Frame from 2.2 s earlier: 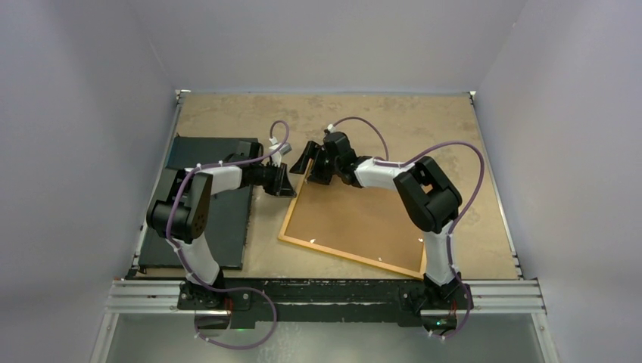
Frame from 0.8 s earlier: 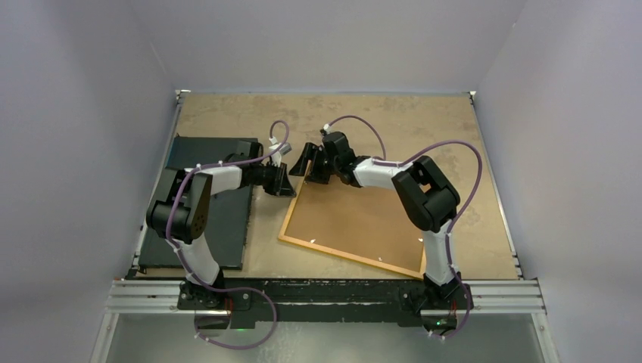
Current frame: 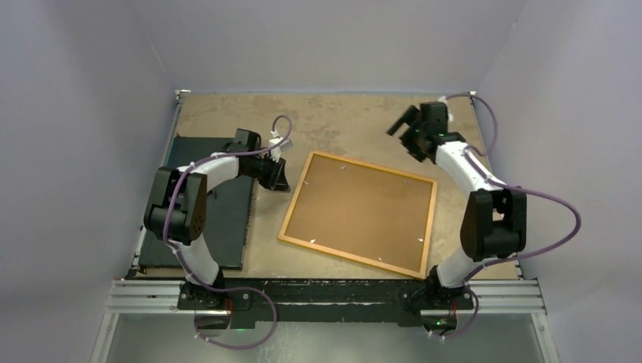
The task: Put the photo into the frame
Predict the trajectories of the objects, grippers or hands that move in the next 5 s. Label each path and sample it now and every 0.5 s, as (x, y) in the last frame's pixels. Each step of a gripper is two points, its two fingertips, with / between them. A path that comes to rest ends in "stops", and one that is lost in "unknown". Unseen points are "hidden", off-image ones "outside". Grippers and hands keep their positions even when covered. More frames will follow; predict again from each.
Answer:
yellow wooden picture frame: (362, 212) (362, 212) (361, 210) (361, 200) (367, 194) (367, 194) (367, 194) (364, 196) (359, 198) stops
robot's left gripper: (288, 188)/(290, 189) (282, 193)/(284, 194) (288, 200)/(289, 202) (285, 201)/(286, 203) (307, 228)/(308, 232) (300, 173)/(302, 181) (298, 156)/(305, 161) (302, 165)/(304, 167) (289, 198)/(291, 200) (288, 202)/(293, 206) (291, 196)/(295, 200)
robot's right gripper: (388, 133)/(407, 151) (429, 165)/(445, 188) (421, 171)/(437, 191) (396, 140)/(415, 157) (364, 130)/(383, 144) (379, 119)/(398, 134) (413, 128)/(430, 146) (392, 129)/(409, 144) (358, 122)/(377, 133) (338, 146)/(360, 153) (324, 183)/(342, 188)

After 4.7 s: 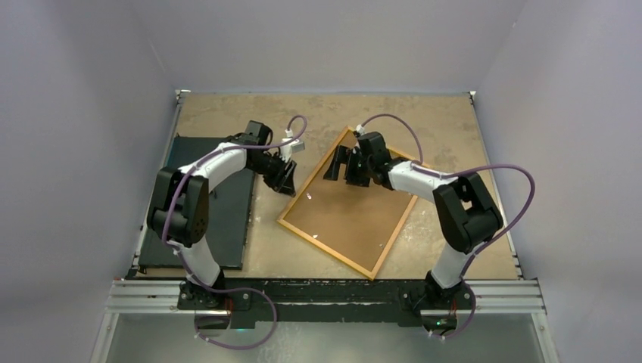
robot's left gripper: (291, 190)/(295, 194) (287, 197)/(292, 202) (264, 175)/(280, 189) (255, 167)/(273, 180) (280, 192)/(288, 198) (293, 200)/(297, 203) (293, 200)/(300, 205) (292, 197)/(295, 199) stops
robot's right gripper: (326, 176)/(346, 181) (322, 178)/(342, 184) (338, 168)/(361, 176) (331, 177)/(353, 183) (319, 183)/(336, 188) (308, 191)/(322, 195) (304, 190)/(315, 194) (304, 191)/(315, 194) (302, 191)/(312, 194) (296, 193)/(306, 195) (294, 191)/(304, 194)

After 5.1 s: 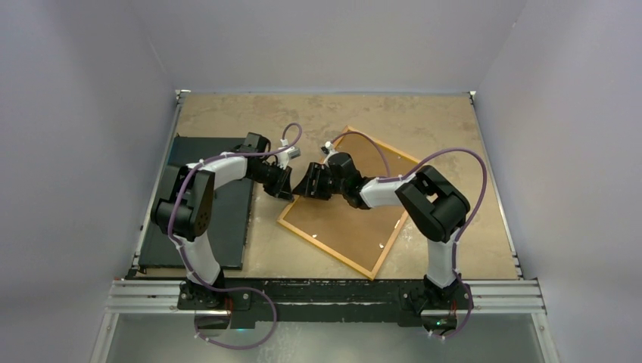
robot's left gripper: (293, 199)/(294, 200) (292, 199)/(292, 199) (286, 193)/(287, 194) (285, 200)/(286, 200) (300, 211)/(301, 212) (294, 211)/(295, 212) (297, 208)/(299, 210) (298, 215)/(299, 216) stops
robot's right gripper: (294, 191)/(304, 193) (303, 175)/(320, 180) (388, 173)/(406, 189) (399, 184)/(418, 202) (390, 155)/(409, 172) (362, 148)/(382, 161) (306, 197)/(324, 208) (298, 201)/(315, 214) (299, 197)/(314, 211) stops

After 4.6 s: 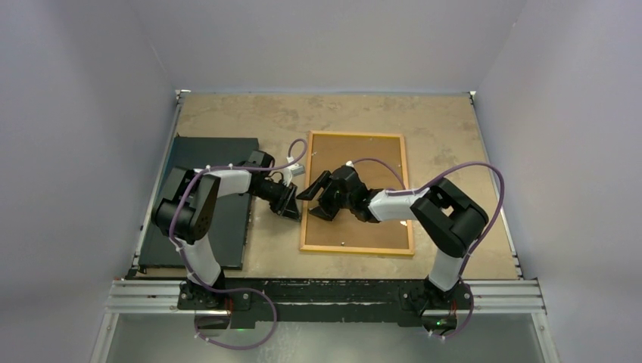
robot's left gripper: (300, 217)/(302, 219) (297, 217)/(299, 218) (296, 176)/(304, 181) (303, 175)/(307, 176) (305, 175)/(307, 176) (305, 175)/(307, 176) (305, 176)/(307, 176) (288, 165)/(300, 166) (241, 132)/(261, 140) (221, 139)/(245, 148) (223, 141)/(246, 152)
robot's right gripper: (297, 197)/(309, 211) (298, 192)/(313, 205) (322, 155)/(338, 168) (315, 148)/(329, 159) (306, 141)/(319, 153) (301, 143)/(314, 154) (301, 142)/(313, 154) (305, 143)/(322, 152) (297, 228)/(313, 212) (308, 263)/(315, 249) (308, 250)/(316, 238)

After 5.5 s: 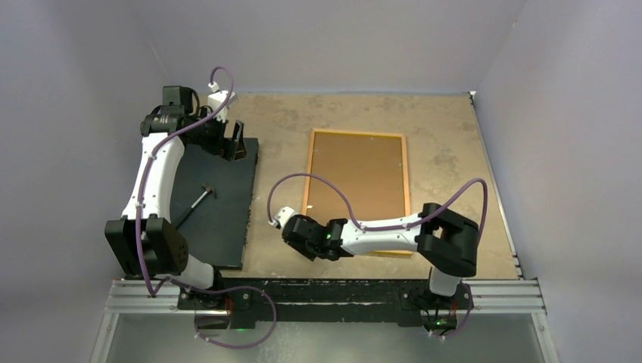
yellow wooden picture frame: (357, 192) (356, 192) (354, 190) (350, 186) (347, 181) (342, 181) (339, 181) (340, 181) (340, 181) (336, 174) (331, 169)
robot's left gripper: (226, 144)/(248, 155) (229, 142)/(250, 154) (234, 145)/(251, 170) (241, 185)/(247, 216) (255, 192)/(253, 220) (263, 196)/(261, 219) (269, 196)/(267, 202) (270, 189)/(269, 195) (270, 188)/(270, 192) (269, 178)/(269, 183) (267, 171)/(267, 176)
robot's right gripper: (307, 247)/(314, 237) (308, 244)/(311, 239) (299, 239)/(301, 235) (290, 221)/(292, 217) (282, 210)/(284, 207) (274, 202)/(276, 199) (267, 199)/(269, 197) (268, 196)/(270, 193) (264, 194)/(275, 178) (289, 205)/(301, 174) (303, 202)/(313, 175)

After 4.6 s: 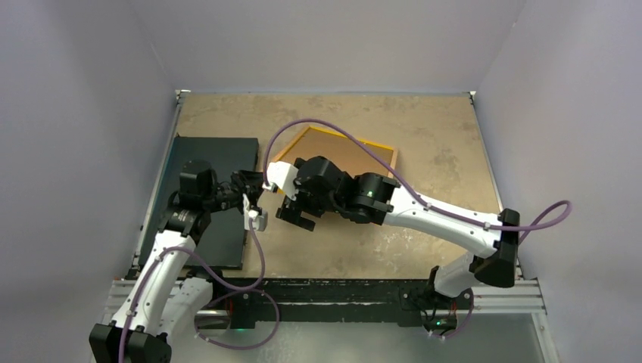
yellow wooden picture frame: (334, 171) (330, 167) (330, 164) (323, 153) (358, 139) (377, 141) (341, 188) (333, 198) stops
robot's left gripper: (269, 175)/(269, 180) (266, 171)/(266, 176) (265, 149)/(268, 175) (237, 94)/(262, 128) (231, 90)/(258, 118) (237, 104)/(261, 121) (231, 118)/(256, 134) (219, 140)/(245, 154) (216, 171)/(242, 179) (220, 162)/(246, 167) (221, 168)/(248, 173)
robot's right gripper: (294, 212)/(305, 181) (303, 200)/(311, 175) (306, 179)/(307, 177) (289, 137)/(292, 132) (353, 66)/(357, 64) (416, 80)/(421, 80) (411, 139)/(411, 139) (403, 136)/(425, 147) (429, 154)/(451, 172) (436, 156)/(459, 173) (429, 152)/(456, 163)

